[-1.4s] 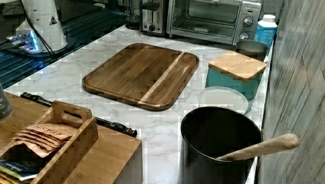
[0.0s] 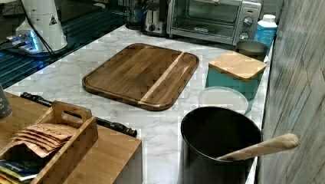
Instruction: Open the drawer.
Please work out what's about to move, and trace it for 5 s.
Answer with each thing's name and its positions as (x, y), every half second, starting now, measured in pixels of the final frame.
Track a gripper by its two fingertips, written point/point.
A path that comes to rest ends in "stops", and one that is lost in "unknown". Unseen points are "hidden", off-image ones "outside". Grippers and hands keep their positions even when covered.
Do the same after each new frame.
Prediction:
wooden drawer with black handle: (39, 160) (39, 160) (39, 160) (39, 160) (39, 160) (39, 160) (39, 160) (39, 160) (39, 160) (46, 153) (53, 145)
black robot gripper: (132, 18)/(157, 11) (103, 47)/(133, 39) (83, 74)/(115, 63) (77, 93)/(107, 80) (74, 100)/(104, 87) (74, 105)/(106, 92) (73, 111)/(106, 98) (72, 119)/(105, 106) (70, 127)/(104, 114) (79, 119)/(110, 107) (87, 111)/(117, 100)

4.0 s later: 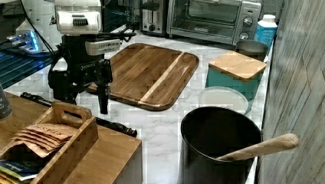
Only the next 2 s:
wooden drawer with black handle: (39, 160) (46, 153) (53, 145) (70, 128) (94, 103)
black robot gripper: (70, 127)/(104, 114) (79, 119)/(110, 107) (87, 111)/(117, 100) (103, 97)/(129, 87) (124, 77)/(145, 69)

